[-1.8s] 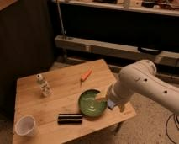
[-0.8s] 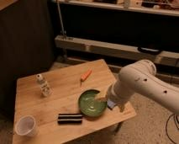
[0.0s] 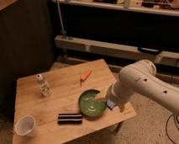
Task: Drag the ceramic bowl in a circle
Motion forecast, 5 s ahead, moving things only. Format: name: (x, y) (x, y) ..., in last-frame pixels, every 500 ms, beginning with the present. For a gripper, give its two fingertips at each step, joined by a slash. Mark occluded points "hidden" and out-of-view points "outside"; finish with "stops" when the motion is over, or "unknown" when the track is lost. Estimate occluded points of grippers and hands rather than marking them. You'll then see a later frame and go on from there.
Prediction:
green ceramic bowl: (93, 103) (93, 103) (93, 103) (93, 103) (93, 103) (93, 103) (93, 103) (93, 103) (93, 103) (92, 103) (84, 100)
robot's right gripper: (119, 108)/(95, 99) (119, 108)/(95, 99) (118, 107)/(96, 97) (113, 104)/(94, 95) (113, 95)/(96, 88) (112, 96)/(97, 92) (108, 101)/(96, 97) (110, 103)/(99, 99) (109, 105)/(98, 101) (106, 106)/(95, 102) (96, 104)/(90, 102)

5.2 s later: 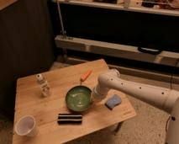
green ceramic bowl: (79, 99) (76, 96) (77, 97) (87, 101) (96, 106) (89, 110) (73, 111) (70, 101) (71, 96) (77, 102) (83, 108)
orange toy carrot: (86, 76) (86, 76) (86, 76) (88, 76) (90, 76) (91, 76) (91, 76) hidden hidden hidden hidden
black cloth with white stripes: (70, 119) (70, 119) (70, 119) (70, 119) (70, 119) (64, 121) (55, 124) (53, 126) stops
robot's right gripper: (91, 101)/(89, 100) (85, 97)/(84, 97) (92, 89)/(91, 89) (107, 94)/(106, 94) (116, 103)/(115, 103) (104, 109)/(103, 109) (83, 106)/(82, 106) (81, 97)/(80, 97) (86, 93)/(85, 92) (102, 94)/(101, 94) (104, 103)/(103, 103)

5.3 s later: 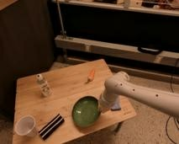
green ceramic bowl: (86, 112) (72, 119) (63, 110) (67, 95) (78, 92) (90, 101) (87, 114) (72, 119) (58, 109) (64, 105) (76, 102)
black cloth with white stripes: (51, 127) (49, 126) (46, 124) (45, 124) (45, 124) (45, 124) (45, 124) (44, 124) (41, 124) stops
robot's right gripper: (99, 112)/(98, 112) (83, 119)/(82, 119) (75, 106)/(73, 105) (79, 91)/(78, 91) (93, 93)/(92, 92) (107, 103)/(106, 103) (102, 116)/(101, 116) (82, 114)/(81, 114) (69, 103)/(68, 103) (75, 95)/(74, 95) (92, 99)/(91, 99)

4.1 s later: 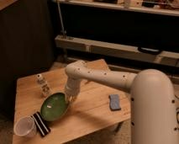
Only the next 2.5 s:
green ceramic bowl: (55, 107) (67, 104) (79, 101) (84, 114) (75, 124) (63, 116)
robot's right gripper: (69, 100)/(68, 100) (79, 96)/(78, 96) (95, 100)/(93, 100) (101, 115)/(100, 115) (88, 122)/(87, 122) (73, 109)/(72, 109)

